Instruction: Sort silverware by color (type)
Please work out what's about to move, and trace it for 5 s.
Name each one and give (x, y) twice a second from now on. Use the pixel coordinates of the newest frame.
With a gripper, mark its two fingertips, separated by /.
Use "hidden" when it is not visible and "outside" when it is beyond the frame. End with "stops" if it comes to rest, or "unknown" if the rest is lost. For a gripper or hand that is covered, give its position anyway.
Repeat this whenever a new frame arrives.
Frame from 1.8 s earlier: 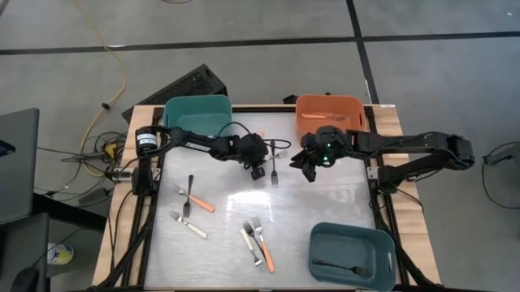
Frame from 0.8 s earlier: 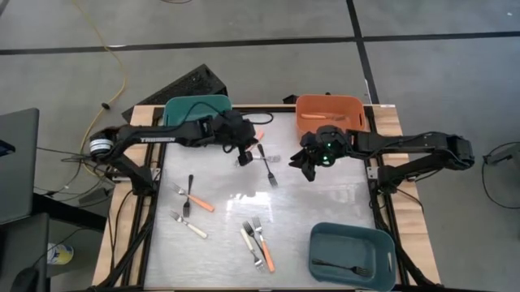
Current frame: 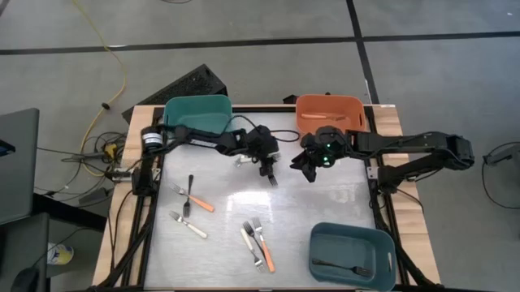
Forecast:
white-handled fork: (260, 158) (260, 158) (260, 158) (257, 155) (255, 152) (255, 152) (255, 152) (252, 145) (249, 135) (245, 125) (210, 114)
robot's left gripper: (277, 151)/(279, 161) (283, 150)/(285, 160) (281, 154)/(283, 162) (283, 154)/(283, 156) (281, 143)/(281, 144) (269, 146)/(271, 156) (268, 149)/(269, 160) (268, 153)/(268, 157) (268, 151)/(269, 154) (270, 123)/(270, 127) (227, 110)/(228, 114)

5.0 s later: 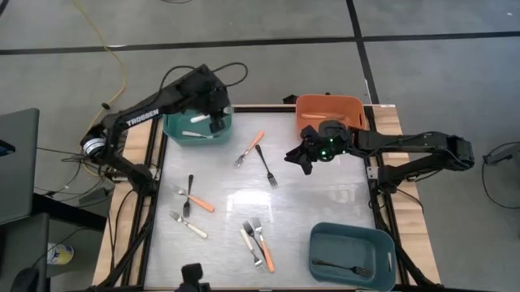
white-handled fork: (210, 114) (210, 129) stops
black fork: (267, 165) (267, 165) (267, 165) (267, 165) (267, 165) (267, 165) (266, 163) (267, 162) (283, 170) (312, 215) (338, 242)
robot's left gripper: (227, 110)/(228, 114) (222, 110)/(225, 118) (221, 117)/(224, 127) (225, 173)/(221, 184) (231, 171)/(230, 183) (230, 166)/(232, 177) (230, 161)/(232, 172) (230, 160)/(232, 171) (230, 159)/(231, 171) (228, 142)/(232, 154) (226, 137)/(230, 147)
robot's right gripper: (284, 159)/(286, 155) (279, 156)/(280, 152) (267, 175)/(268, 171) (261, 205)/(263, 199) (276, 199)/(275, 192) (278, 188)/(275, 176) (274, 188)/(271, 176) (273, 179)/(272, 178) (286, 172)/(286, 172) (337, 212)/(337, 212) (368, 249)/(368, 249)

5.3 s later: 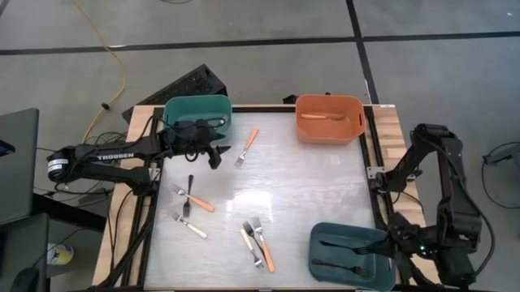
black fork: (345, 247) (357, 264) (342, 269) (340, 270) hidden hidden hidden (348, 267) hidden hidden hidden
robot's right gripper: (365, 249)/(365, 249) (366, 247)/(366, 244) (358, 228)/(359, 222) (338, 226)/(337, 219) (354, 268)/(349, 260) (345, 273)/(340, 265) (342, 273)/(338, 266) (345, 269)/(345, 268) (343, 261)/(343, 260) (340, 276)/(340, 275) (334, 280)/(334, 279)

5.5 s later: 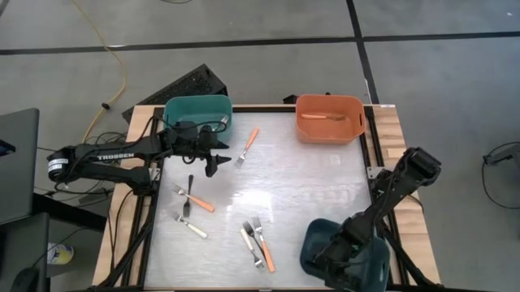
orange-handled fork: (193, 198) (193, 198) (193, 198) (193, 198) (193, 198) (193, 198) (193, 198) (193, 198) (193, 198) (204, 190) (246, 161)
dark teal bin: (345, 257) (352, 259) (357, 265) (352, 260) (349, 257) stops
black fork: hidden (341, 274) (349, 282) (345, 276) stops
robot's left gripper: (230, 148)/(232, 159) (230, 150)/(233, 160) (230, 150)/(233, 160) (230, 151)/(232, 162) (230, 154)/(231, 165) (221, 161)/(224, 170) (203, 191)/(199, 202) (201, 197)/(197, 208) (199, 197)/(197, 205) (207, 198)/(207, 200) (249, 166)/(249, 168)
robot's right gripper: (333, 278)/(334, 277) (362, 285)/(362, 284) (360, 287)/(359, 286) (338, 271)/(337, 270) (348, 273)/(347, 268) (362, 274)/(361, 265) (333, 213)/(334, 205) (335, 207)/(336, 200) stops

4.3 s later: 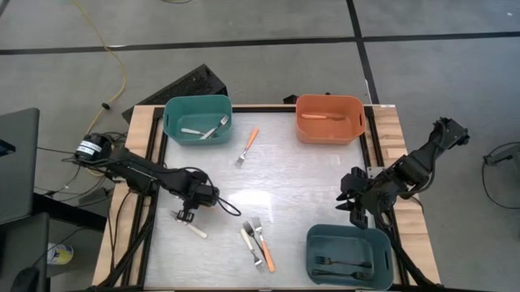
orange-handled fork: (193, 198) (220, 179) (285, 132) (316, 121) (328, 126) stops
robot's left gripper: (199, 201)/(198, 202) (226, 183)/(225, 185) (293, 133)/(294, 135) (332, 109)/(332, 110) (326, 101)/(329, 110) (298, 86)/(302, 98) (242, 97)/(244, 104) (207, 117)/(207, 117) (200, 152)/(200, 152) (215, 174)/(215, 174) (232, 206)/(232, 206)
robot's right gripper: (337, 209)/(337, 201) (336, 208)/(337, 200) (333, 202)/(334, 194) (330, 196)/(331, 188) (329, 193)/(330, 185) (330, 170)/(332, 165) (333, 162)/(335, 157) (326, 166)/(328, 161) (317, 173)/(319, 168) (290, 185)/(291, 180) (242, 198)/(244, 194)

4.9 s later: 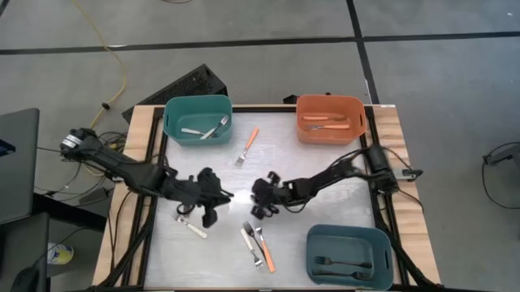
orange-handled fork: (264, 245) (263, 242) (265, 234) stops
robot's left gripper: (231, 201)/(231, 201) (227, 230)/(227, 230) (224, 229)/(224, 229) (206, 202)/(206, 202) (193, 173)/(193, 173) (196, 162)/(196, 162) (214, 188)/(214, 188) (202, 190)/(202, 190) (184, 194)/(189, 197) (184, 199)/(194, 203) (189, 199)/(191, 201)
robot's right gripper: (251, 196)/(253, 192) (225, 203)/(226, 198) (199, 199)/(201, 194) (201, 181)/(203, 176) (200, 180)/(202, 176) (224, 179)/(224, 174) (277, 184)/(277, 178) (302, 204)/(302, 198) (304, 204)/(305, 198) (303, 198)/(304, 192) (304, 197)/(305, 191)

